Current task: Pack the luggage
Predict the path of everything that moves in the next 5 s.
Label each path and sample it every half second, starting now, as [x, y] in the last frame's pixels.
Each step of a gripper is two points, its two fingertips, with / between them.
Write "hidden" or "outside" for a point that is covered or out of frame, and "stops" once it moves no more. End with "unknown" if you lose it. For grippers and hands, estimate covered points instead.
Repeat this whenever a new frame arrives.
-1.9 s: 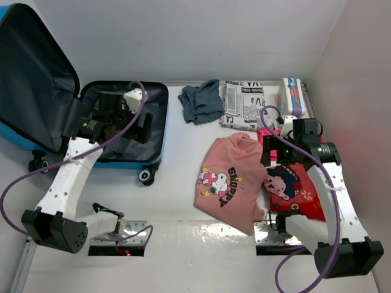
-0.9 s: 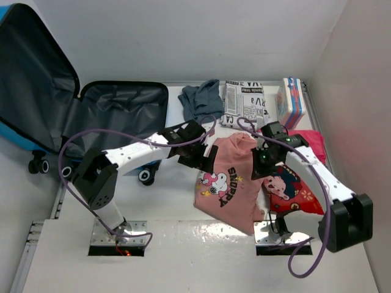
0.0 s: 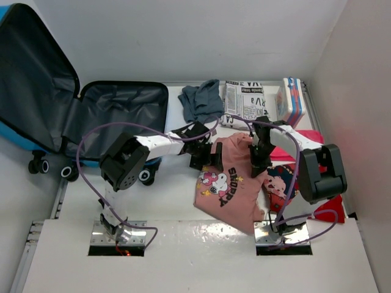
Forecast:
pink Snoopy sweatshirt: [232, 181] [222, 170] [200, 147] [164, 134] [124, 132] [114, 133] [116, 134] stops
robot's left gripper: [206, 169]/[223, 169] [216, 171]/[223, 171] [213, 143]/[213, 143] [135, 126]/[136, 126] [91, 135]/[91, 135] [71, 127]/[71, 127] [77, 140]/[97, 145] [122, 63]/[144, 73] [193, 101]/[212, 103] [189, 106]/[206, 103] [199, 108]/[200, 108]
robot's right gripper: [253, 176]/[253, 176] [250, 175]/[250, 175] [248, 152]/[248, 152] [253, 148]/[253, 148] [248, 146]/[248, 146] [246, 146]/[246, 146] [243, 147]/[249, 146] [254, 141]/[263, 141] [269, 142]/[279, 144] [269, 141]/[278, 143] [273, 137]/[281, 139]

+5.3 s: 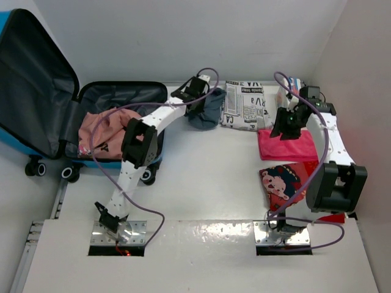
gray-blue garment: [206, 108] [140, 93] [102, 102] [107, 113] stops
newspaper-print garment: [245, 106] [245, 106] [245, 106] [245, 106] [245, 106] [245, 106] [244, 106] [238, 107] [231, 113] [231, 122] [227, 120]
robot's left gripper: [199, 107]/[199, 107] [126, 62]/[127, 62] [105, 122]/[109, 122] [110, 69]/[133, 73] [210, 104]/[227, 107] [218, 125]/[234, 120] [205, 122]/[220, 115] [199, 123]/[214, 114] [197, 131]/[212, 120] [204, 137]/[216, 124] [216, 123]/[218, 122]
robot's right gripper: [272, 136]/[280, 138] [264, 138]/[271, 139] [257, 136]/[264, 137] [260, 135]/[267, 136] [269, 131]/[269, 131] [267, 127]/[276, 129] [262, 125]/[274, 128] [258, 128]/[258, 128] [222, 134]/[222, 134] [217, 134]/[217, 134] [218, 136]/[218, 136]

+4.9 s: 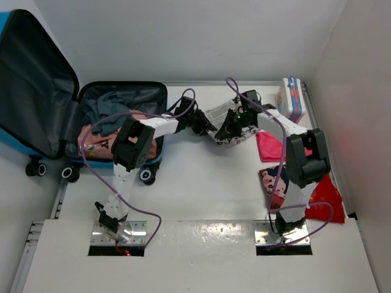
newspaper-print garment: [232, 122] [205, 116] [157, 130] [121, 132] [116, 135] stops
hot pink towel: [290, 146] [290, 146] [290, 146] [290, 146] [290, 146] [290, 146] [290, 146] [277, 142] [236, 133] [232, 133] [233, 134]
robot's left gripper: [214, 129]/[215, 128] [189, 111]/[191, 111] [143, 131]/[145, 132] [93, 133]/[95, 133] [98, 139]/[106, 140] [76, 77]/[101, 80] [107, 79]/[131, 85] [105, 86]/[129, 89] [162, 104]/[180, 107] [197, 121]/[213, 123] [197, 125]/[213, 118]
robot's right gripper: [216, 137]/[216, 137] [233, 128]/[238, 130] [240, 132]/[246, 134] [235, 135]/[241, 137] [235, 134]/[241, 136] [257, 139]/[269, 140] [261, 152]/[277, 151] [260, 148]/[260, 148] [217, 118]/[217, 118] [218, 123]/[218, 123] [216, 126]/[216, 126]

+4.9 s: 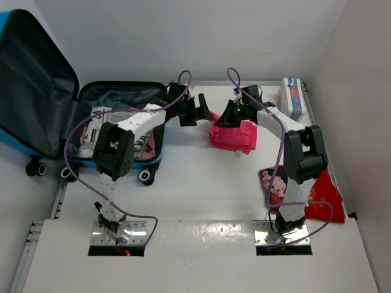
hot pink towel: [233, 134] [232, 135] [223, 128] [209, 116] [194, 104] [144, 94] [131, 93] [126, 93] stops
robot's left gripper: [197, 123]/[212, 118] [201, 123]/[215, 115] [200, 128]/[214, 118] [209, 122]/[211, 121] [183, 88]/[183, 88] [119, 103]/[120, 103] [102, 103]/[103, 104] [98, 83]/[115, 95] [140, 97]/[156, 108] [133, 85]/[147, 91] [133, 97]/[133, 97]
robot's right gripper: [216, 125]/[216, 125] [213, 127]/[213, 127] [212, 126]/[212, 126] [209, 127]/[209, 127] [218, 116]/[228, 120] [224, 119]/[234, 123] [224, 122]/[234, 125] [227, 124]/[238, 126] [230, 124]/[241, 126] stops

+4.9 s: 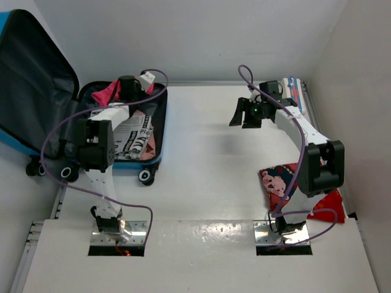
hot pink towel: [122, 93] [126, 96] [131, 98] stops
red cartoon-print garment: [301, 190] [301, 190] [301, 190] [301, 190] [300, 188] [258, 152] [246, 143] [246, 142] [246, 143] [245, 142] [207, 119]
robot's left gripper: [133, 95]/[133, 95] [141, 112]/[146, 120] [134, 68]/[151, 79] [147, 74]/[164, 87] [136, 74]/[155, 82] [133, 80]/[152, 86] [192, 107]/[205, 112] [205, 124]/[219, 123] [219, 136]/[232, 134] [226, 138]/[227, 138] [203, 103]/[204, 103]
robot's right gripper: [231, 124]/[242, 126] [231, 124]/[241, 126] [241, 124]/[250, 125] [295, 173]/[295, 173] [293, 187]/[293, 187] [247, 147]/[247, 147] [237, 128]/[244, 126] [261, 142]/[272, 147] [267, 155]/[268, 155] [262, 156]/[262, 156] [254, 145]/[256, 145]

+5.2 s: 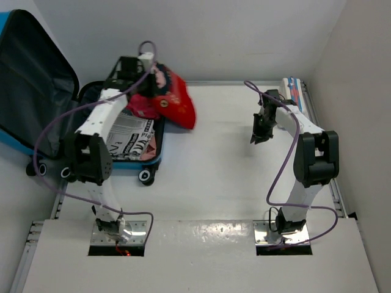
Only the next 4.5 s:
red cartoon-print garment: [169, 96] [136, 107] [129, 108] stops
robot's left gripper: [158, 91]/[160, 92] [109, 114]/[111, 113] [90, 117]/[108, 113] [87, 70]/[111, 70] [108, 70]/[132, 74] [112, 73]/[136, 78] [113, 75]/[137, 80] [116, 77]/[139, 82] [120, 78]/[143, 82] [121, 78]/[144, 83]
robot's right gripper: [252, 142]/[255, 142] [247, 137]/[250, 138] [245, 137]/[251, 138] [260, 102]/[282, 104] [292, 89]/[312, 93] [292, 93]/[312, 98] [288, 93]/[307, 98] [295, 95]/[315, 101] [291, 96]/[310, 101] [289, 95]/[308, 96]

